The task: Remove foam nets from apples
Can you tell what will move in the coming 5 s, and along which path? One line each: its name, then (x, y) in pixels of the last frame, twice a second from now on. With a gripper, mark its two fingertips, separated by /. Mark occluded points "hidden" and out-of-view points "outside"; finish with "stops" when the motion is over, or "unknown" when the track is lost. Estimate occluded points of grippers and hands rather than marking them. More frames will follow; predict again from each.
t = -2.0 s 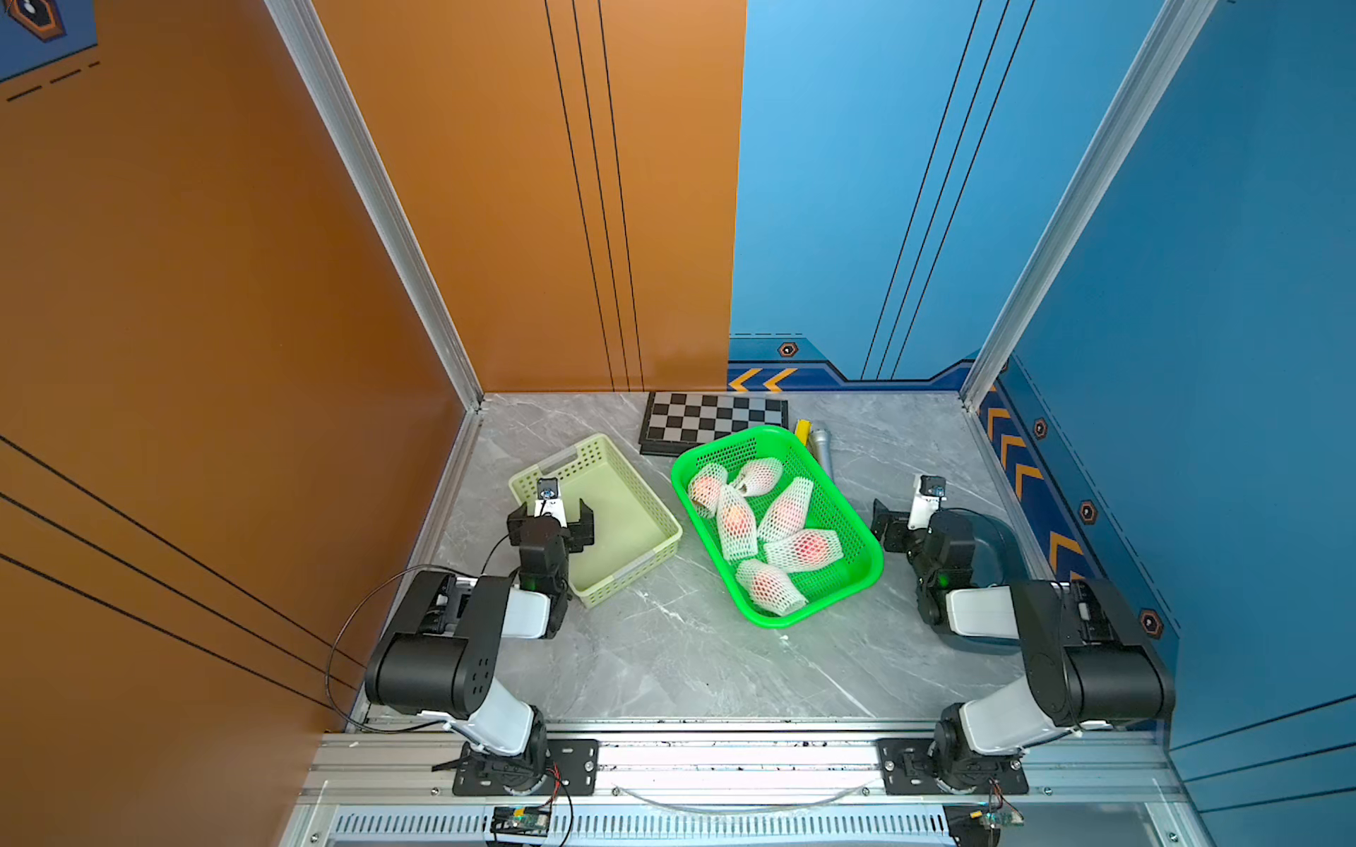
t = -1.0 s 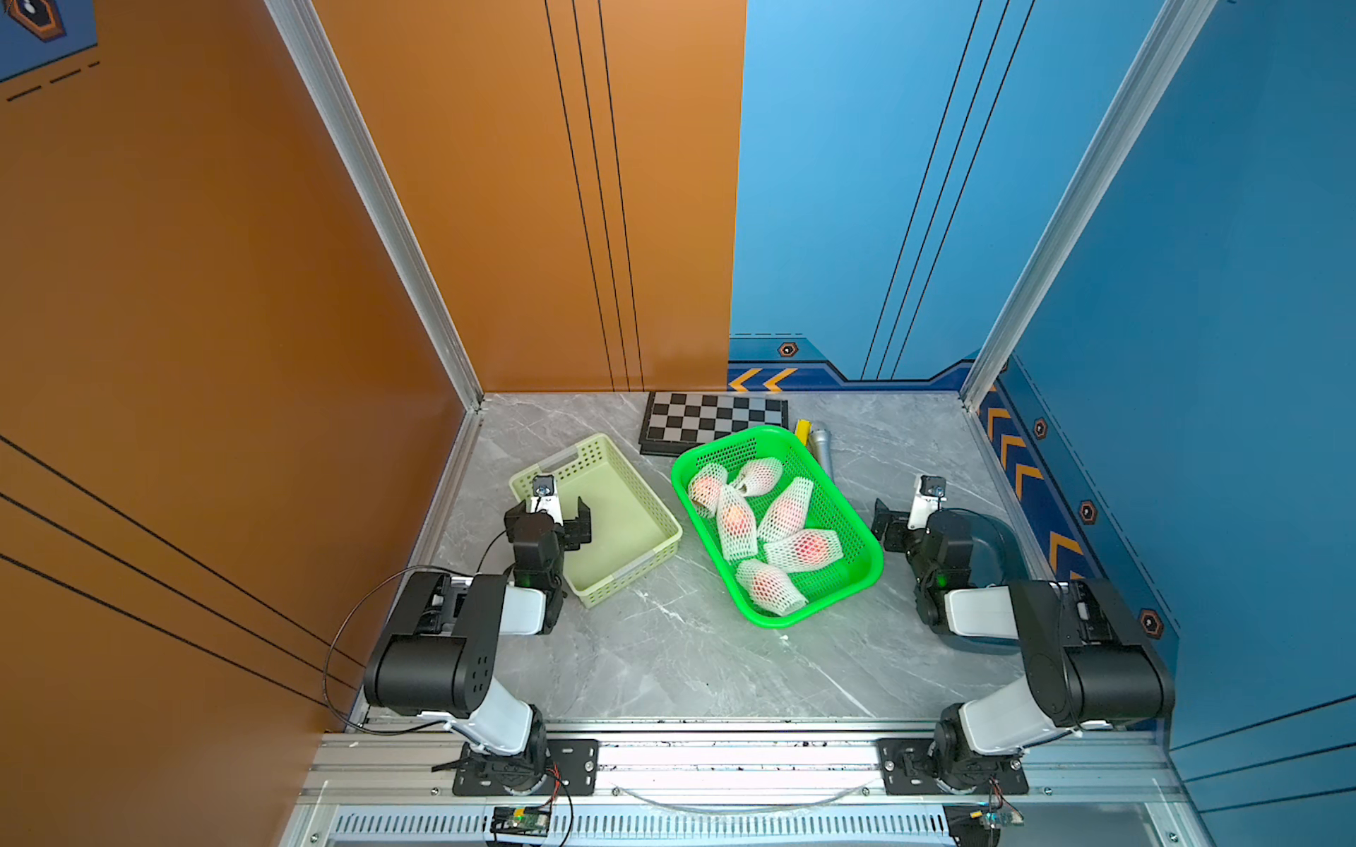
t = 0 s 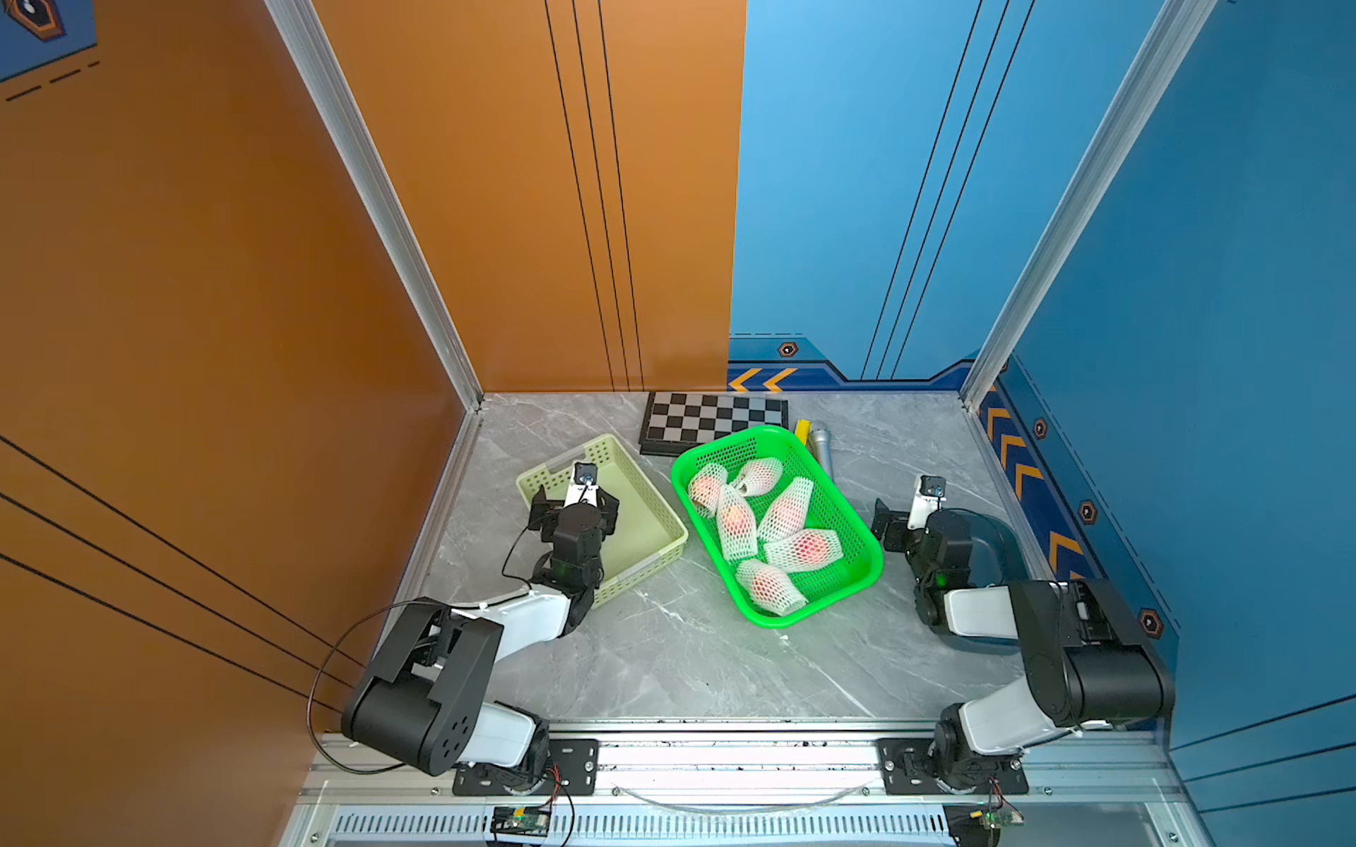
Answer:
red apple: (759, 476) (759, 476) (759, 476) (759, 476) (759, 476) (765, 466) (774, 454) (778, 453) (771, 483) (765, 489) (750, 529)
white foam net: (756, 476) (756, 476) (756, 476) (756, 476) (756, 476) (764, 466) (774, 454) (780, 453) (775, 483) (768, 489) (754, 529)
robot's left gripper: (543, 487)/(597, 489) (578, 459)/(633, 461) (658, 470)/(712, 486) (734, 482)/(784, 495) (741, 477)/(778, 477) (750, 483)/(767, 483) (754, 483)/(755, 483) (760, 461)/(761, 461) (741, 493)/(742, 494) (738, 485)/(739, 486) (721, 512)/(722, 513)
robot's right gripper: (878, 502)/(930, 506) (880, 502)/(932, 506) (883, 474)/(937, 480) (826, 478)/(880, 472) (860, 514)/(917, 515) (893, 509)/(950, 522) (878, 512)/(932, 522) (853, 501)/(899, 505) (795, 514)/(817, 501) (778, 476)/(785, 480) (766, 478)/(779, 485)

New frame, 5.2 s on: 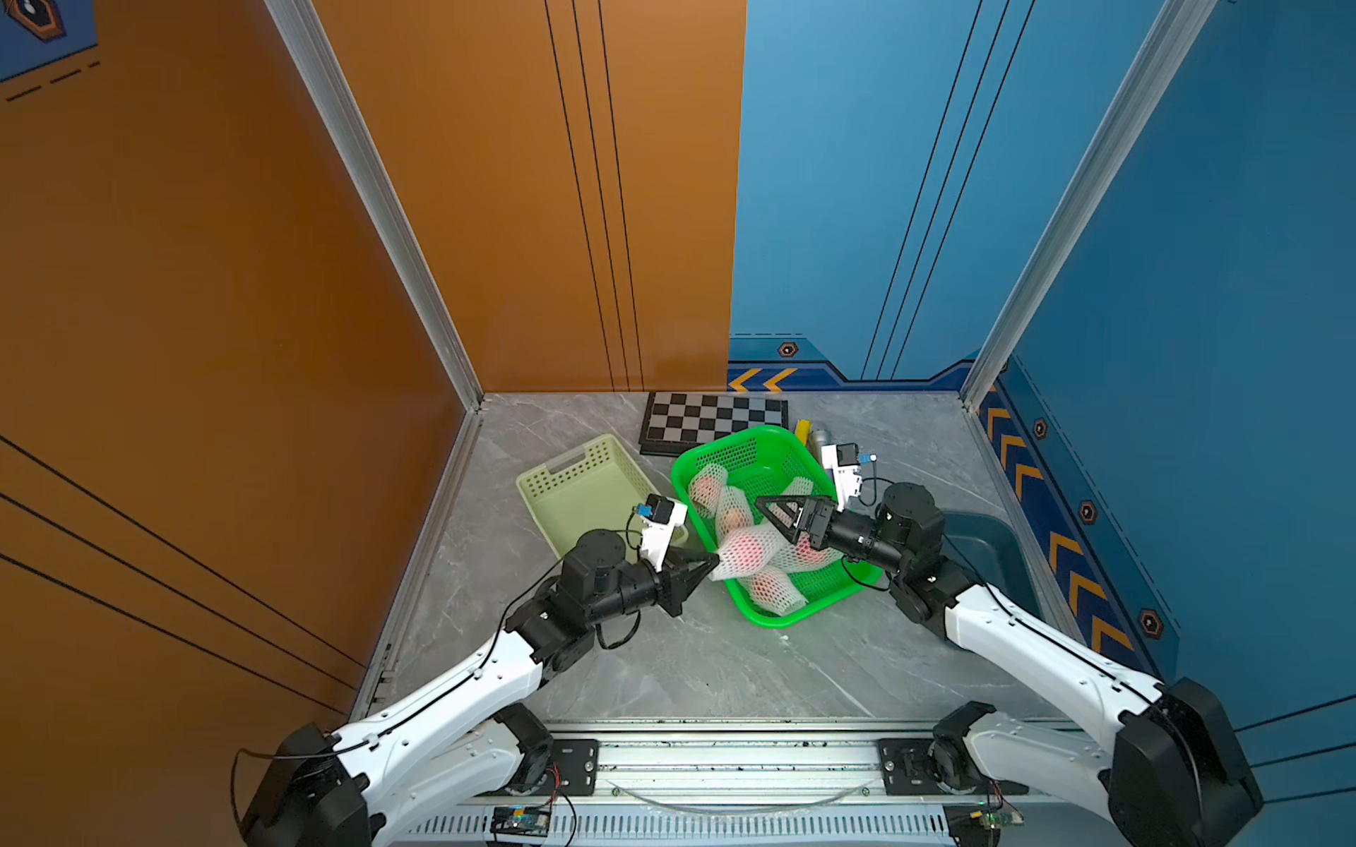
red apple: (744, 551) (733, 623) (737, 670) (736, 689) (732, 671) (726, 654) (714, 652) (706, 645) (712, 637) (714, 634) (720, 629)
white foam net: (748, 551) (737, 620) (741, 669) (740, 689) (737, 671) (730, 654) (718, 649) (710, 642) (716, 637) (717, 631) (724, 625)
bright green basket: (775, 525) (775, 525) (781, 532) (800, 529) (811, 521) stops
apple in foam net: (708, 489) (708, 489) (711, 499) (723, 512) stops
apple in foam net: (735, 523) (735, 523) (743, 533) (764, 539) (775, 535) stops
apple in foam net: (805, 551) (805, 551) (814, 554) (828, 541) (834, 525) stops
apple in foam net: (769, 587) (769, 587) (786, 596) (826, 590) (847, 578) stops
robot's left gripper: (717, 559)/(718, 560) (713, 656)/(714, 656) (714, 688)/(715, 689) (708, 693)/(709, 694) (703, 671)/(704, 672) (690, 650)/(691, 650) (683, 650)/(684, 651) (675, 655)/(676, 656) (666, 632)/(690, 645) (678, 636)/(708, 655) (690, 624)/(722, 653)
robot's right gripper: (758, 501)/(778, 500) (783, 572)/(822, 569) (828, 541)/(873, 557) (826, 508)/(872, 524) (796, 477)/(844, 479) (778, 598)/(820, 578) (769, 634)/(792, 621) (762, 633)/(775, 624) (754, 622)/(769, 612) stops

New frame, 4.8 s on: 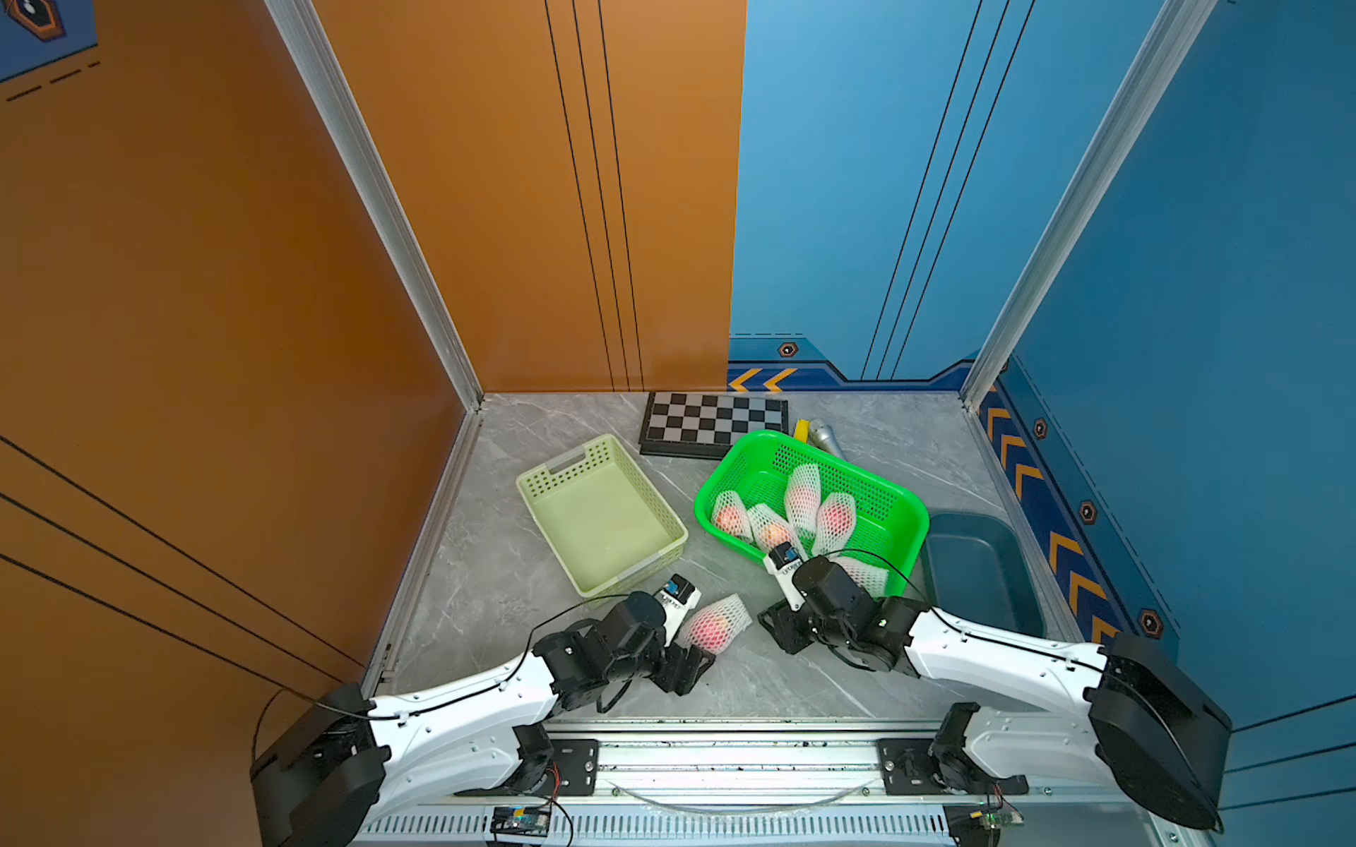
red apple: (714, 629) (726, 629) (733, 625) stops
robot's left gripper: (680, 634)/(714, 659) (697, 627)/(726, 656) (711, 639)/(717, 647) (714, 646)/(715, 647) (712, 649)/(714, 650) (712, 649)/(713, 650) (710, 650)/(711, 651) (704, 643)/(722, 667) (697, 618)/(725, 665) (695, 612)/(730, 665) (687, 596)/(716, 649)

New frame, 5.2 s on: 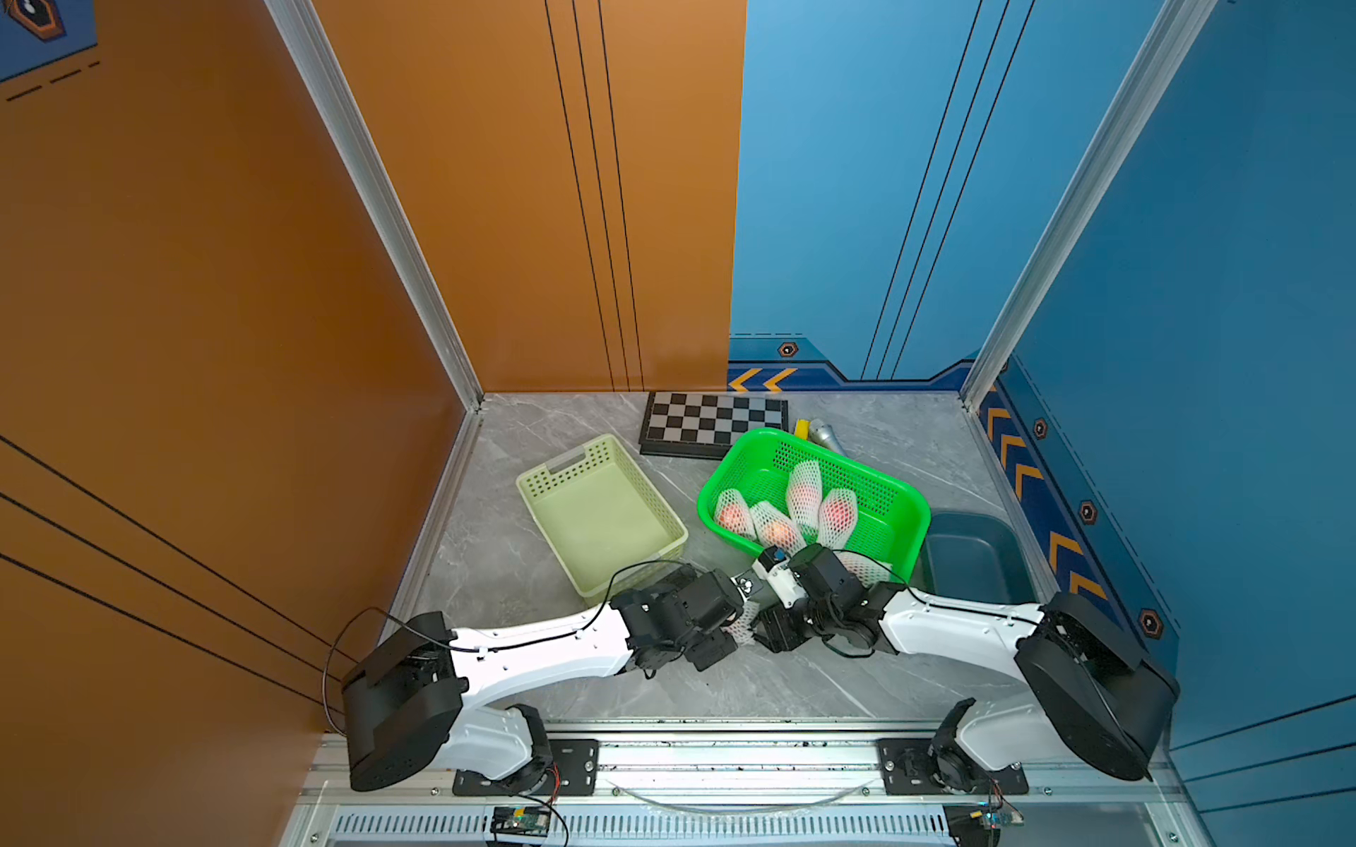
robot's left gripper: (693, 581)/(723, 633) (703, 620)/(727, 664) (703, 629)/(732, 680) (711, 630)/(731, 660) (705, 630)/(732, 667) (703, 640)/(724, 668) (711, 648)/(717, 655) stops
robot's right gripper: (748, 632)/(769, 620) (749, 629)/(770, 616) (748, 624)/(770, 610) (750, 625)/(772, 611) (752, 622)/(775, 609) (753, 623)/(776, 610) (755, 617)/(778, 604) (771, 604)/(785, 597) (756, 623)/(764, 617) (748, 619)/(758, 611) (742, 629)/(751, 620)

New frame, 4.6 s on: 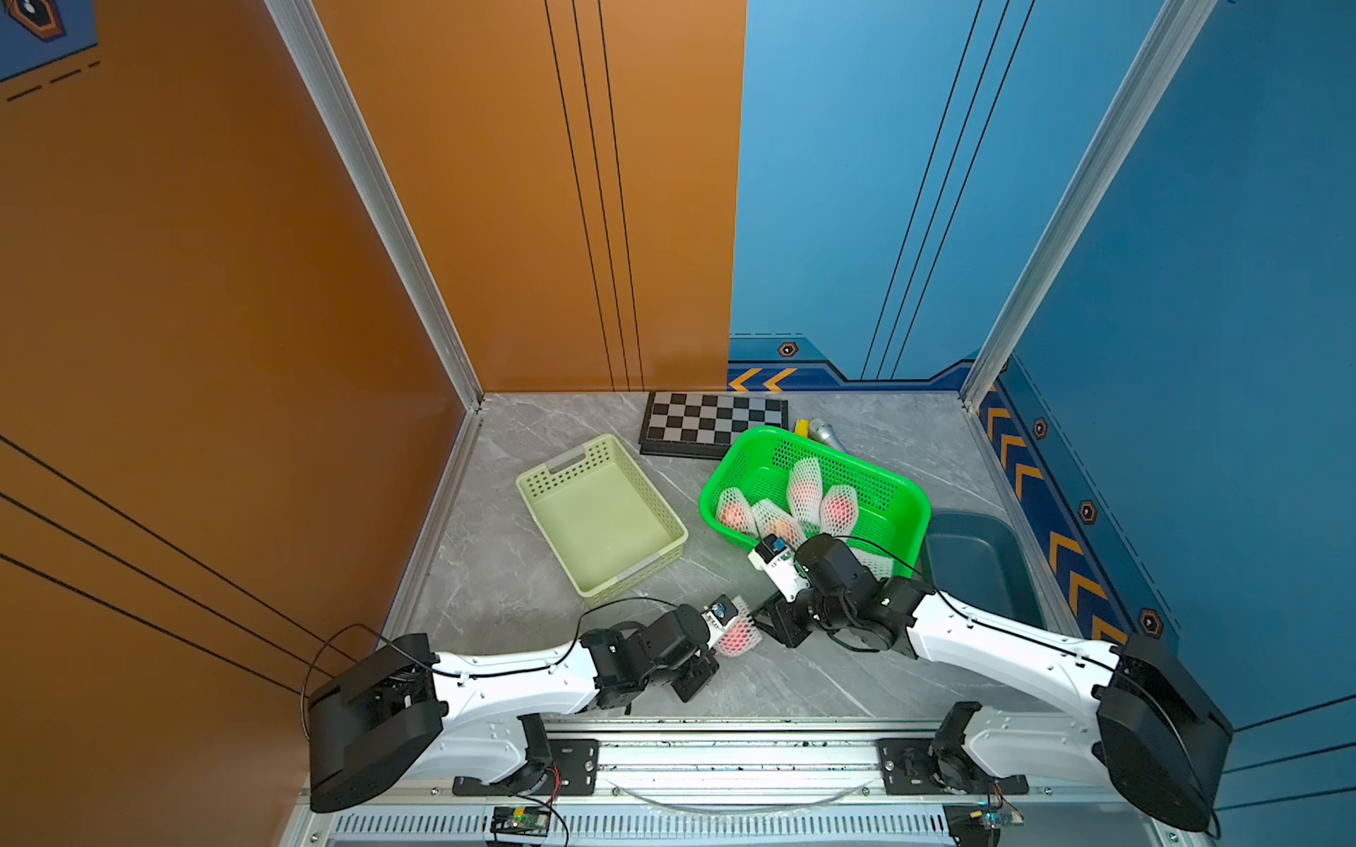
red apple: (735, 633) (733, 637) (729, 635) (730, 634) (731, 632) (730, 625) (724, 624) (726, 623) (727, 620) (734, 609) (763, 610)
robot's right gripper: (749, 620)/(759, 612) (739, 628)/(748, 618) (732, 627)/(742, 615) (721, 640)/(736, 621) (716, 646)/(736, 623) (737, 642)/(758, 620) (737, 631)/(760, 608) (718, 634)/(739, 608) (702, 628)/(721, 601) (719, 617)/(734, 597) (751, 619)/(774, 599)

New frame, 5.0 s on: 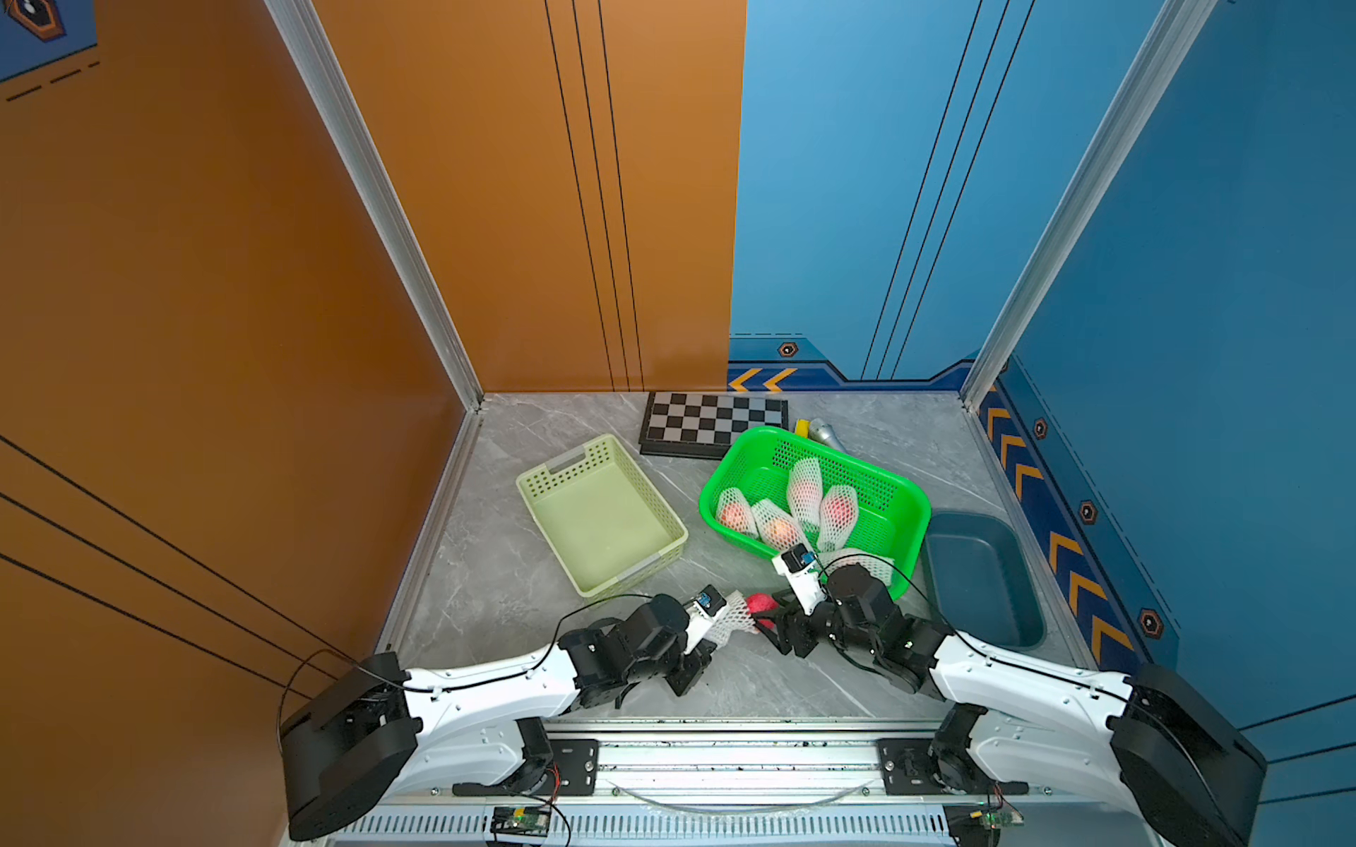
red apple: (763, 610) (773, 648) hidden hidden (798, 635) (794, 637) hidden hidden hidden hidden (725, 570)
white foam net: (733, 616) (731, 610) (725, 583) (720, 561) (720, 559) (682, 529) (664, 516) (668, 517) (669, 515) (663, 513) (644, 515)
robot's left gripper: (712, 644)/(714, 647) (707, 637)/(709, 640) (699, 621)/(702, 623) (695, 586)/(705, 594) (691, 583)/(708, 597) (659, 550)/(673, 557) (641, 550)/(655, 556) (649, 552)/(663, 559) (652, 548)/(666, 555) (649, 546)/(663, 553) (613, 551)/(628, 554)
robot's right gripper: (751, 619)/(774, 599) (753, 632)/(777, 614) (751, 640)/(779, 619) (766, 638)/(807, 617) (790, 652)/(831, 637) (764, 622)/(791, 605) (752, 636)/(795, 606) (800, 639)/(853, 627) (812, 653)/(864, 644) (803, 645)/(834, 634) (677, 567)/(702, 551)

